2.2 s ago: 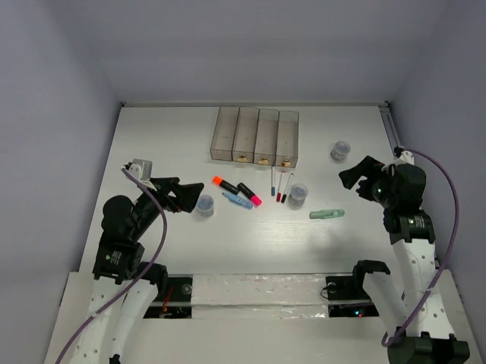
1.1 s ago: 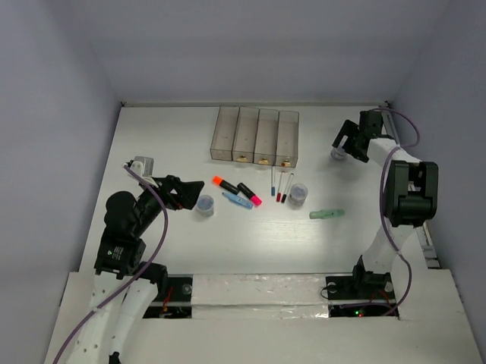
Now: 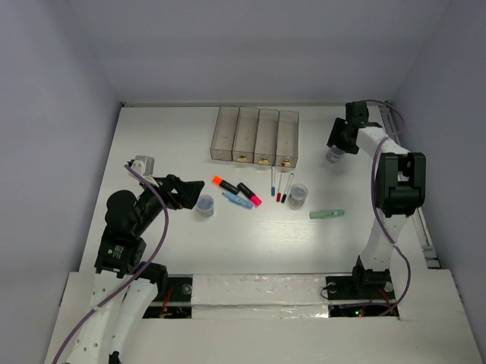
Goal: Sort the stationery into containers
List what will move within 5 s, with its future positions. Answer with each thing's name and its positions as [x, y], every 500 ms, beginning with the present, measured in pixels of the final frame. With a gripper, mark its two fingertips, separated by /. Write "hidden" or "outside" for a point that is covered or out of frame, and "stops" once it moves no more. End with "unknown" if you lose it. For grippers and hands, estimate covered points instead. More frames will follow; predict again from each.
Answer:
clear jar of paper clips: [335, 153] [311, 124] [291, 110] [289, 119] [288, 125] [288, 125] [288, 125] [288, 125] [288, 125] [288, 125] hidden
clear jar of blue clips: [205, 206] [205, 206] [205, 206] [205, 206] [205, 206] [205, 206] [205, 205] [206, 205] hidden [274, 132] hidden
robot's left gripper: [180, 178]/[204, 181] [183, 178]/[205, 181] [183, 180]/[204, 180] [181, 182]/[202, 180] [181, 181]/[203, 178] [193, 199]/[218, 200] [196, 203]/[214, 205] [198, 202]/[214, 203] [222, 142]/[239, 140] [277, 125]/[292, 125] [280, 130]/[295, 130]
robot's right gripper: [332, 146]/[347, 151] [303, 102]/[319, 105] [286, 113]/[300, 114] [283, 107]/[298, 107] [279, 109]/[298, 110] [283, 134]/[303, 135] [293, 169]/[312, 169] [293, 183]/[312, 183] [298, 188]/[316, 189] [303, 190]/[322, 191] [304, 192]/[324, 193]

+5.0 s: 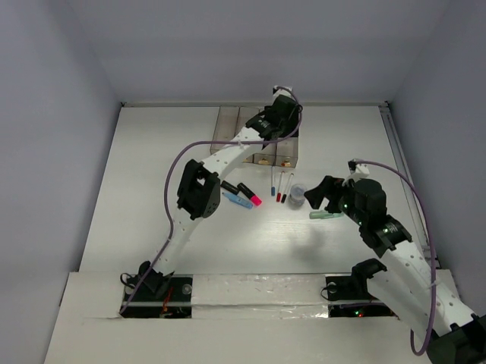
clear jar of paper clips: [298, 195] [298, 195] [298, 195] [298, 195] [298, 195] [298, 193] [301, 181] [292, 147] [285, 148] stops
robot's left gripper: [280, 130]/[295, 130] [279, 132]/[293, 133] [280, 131]/[301, 132] [273, 95]/[300, 95] [222, 148]/[247, 150] [177, 181]/[202, 182] [179, 191]/[206, 192] stops
robot's right gripper: [304, 192]/[324, 193] [302, 196]/[321, 196] [298, 201]/[319, 203] [293, 201]/[315, 202] [289, 190]/[311, 191] [289, 190]/[309, 190] [297, 187]/[313, 187] [285, 137]/[303, 137] [281, 142]/[297, 141] [282, 140]/[298, 140] [280, 138]/[296, 138]

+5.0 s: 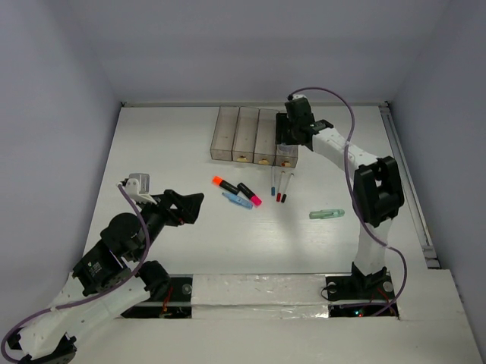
pink-capped black highlighter: [249, 194] [249, 194] [249, 194] [249, 194] [249, 194] [251, 193] [252, 174] [243, 136] [229, 125] [226, 134] [224, 133]
robot's left gripper: [178, 193]/[204, 194] [179, 193]/[205, 194] [179, 193]/[205, 194] [180, 193]/[206, 193] [184, 193]/[206, 192] [184, 193]/[207, 192] [198, 197]/[218, 194] [203, 198]/[221, 194] [205, 199]/[222, 194] [203, 202]/[223, 197] [207, 190]/[225, 183]
robot's right gripper: [280, 138]/[296, 138] [282, 142]/[297, 142] [281, 145]/[300, 145] [271, 145]/[276, 144] [249, 196]/[263, 189] [253, 195]/[261, 191] [254, 179]/[260, 176] [245, 130]/[251, 129] [229, 127]/[235, 127] [222, 125]/[237, 125] [265, 117]/[267, 117]

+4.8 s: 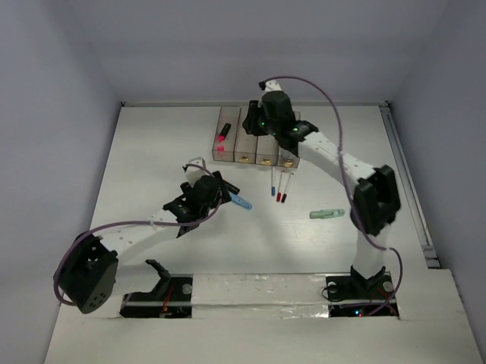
orange-capped black highlighter: [226, 185] [226, 185] [226, 185] [226, 184] [226, 179] [228, 150] hidden [232, 140] stops
robot's left gripper: [206, 196]/[225, 190] [212, 185]/[229, 179] [217, 184]/[232, 180] [224, 178]/[229, 176] [222, 177]/[228, 175] [219, 134]/[225, 132] [225, 126]/[231, 125] [224, 123]/[234, 123] [222, 127]/[236, 126] [226, 180]/[236, 180] [220, 194]/[229, 193]
robot's right gripper: [245, 123]/[250, 123] [277, 153]/[282, 151] [276, 173]/[284, 170] [275, 178]/[282, 175] [275, 179]/[282, 176] [276, 185]/[283, 182] [279, 191]/[286, 188] [280, 194]/[288, 191] [287, 195]/[287, 195] [287, 188]/[295, 188] [288, 183]/[291, 183]

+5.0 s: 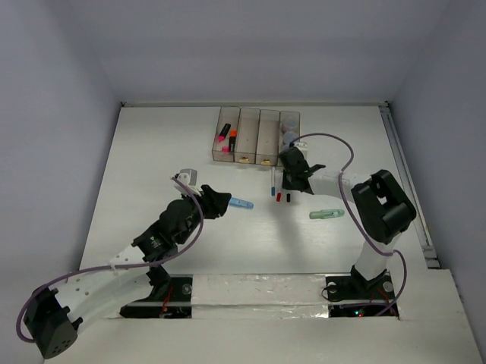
black-capped white marker: [289, 187] [279, 163] [256, 140] [241, 147] [241, 147] [241, 147] [241, 147] [241, 147] [241, 147] hidden [241, 147]
blue-capped white marker: [273, 181] [273, 181] [273, 181] [273, 181] [273, 181] hidden hidden hidden [257, 187] [245, 138] hidden
robot's left gripper: [220, 194]/[229, 194] [219, 196]/[228, 196] [219, 199]/[227, 199] [224, 200]/[231, 200] [263, 195]/[270, 195] [272, 187]/[281, 187] [268, 181]/[276, 181] [272, 177]/[275, 177] [259, 183]/[262, 183] [245, 133]/[248, 133] [249, 127]/[252, 127]
robot's right gripper: [288, 182]/[291, 183] [290, 174]/[290, 174] [255, 132]/[256, 132] [241, 130]/[256, 131] [284, 146]/[295, 146] [307, 180]/[319, 180] [306, 193]/[316, 193] [303, 195]/[314, 195] [295, 204]/[309, 204] [280, 192]/[295, 193] [278, 184]/[288, 184]

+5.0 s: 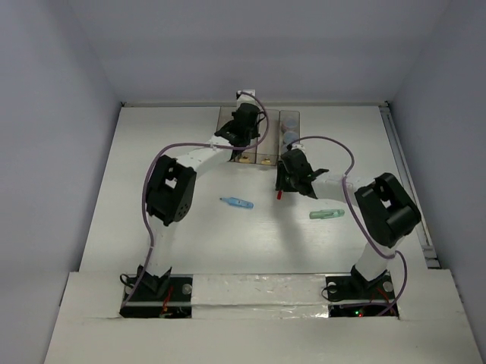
red-capped white marker: [281, 185] [281, 185] [278, 185] [270, 174] [254, 145] [245, 142] [244, 148] stops
blue correction tape pen: [237, 202] [237, 202] [237, 202] [237, 202] [237, 202] [237, 202] [237, 202] [237, 202] [236, 199] [236, 191] [237, 180]
robot's left gripper: [249, 127]/[252, 127] [243, 131]/[255, 131] [228, 131]/[242, 130] [203, 175]/[216, 173] [199, 192]/[211, 191] [198, 194]/[210, 193] [201, 193]/[213, 191] [200, 190]/[218, 188] [197, 189]/[216, 188] [201, 192]/[217, 190] [210, 201]/[223, 201]
robot's right gripper: [278, 184]/[288, 184] [279, 184]/[286, 184] [282, 190]/[282, 190] [269, 170]/[269, 170] [247, 134]/[247, 134] [245, 128]/[259, 128] [259, 190]/[260, 190] [250, 217]/[264, 207] [243, 207]/[250, 201] [247, 209]/[251, 206] [244, 191]/[248, 189]

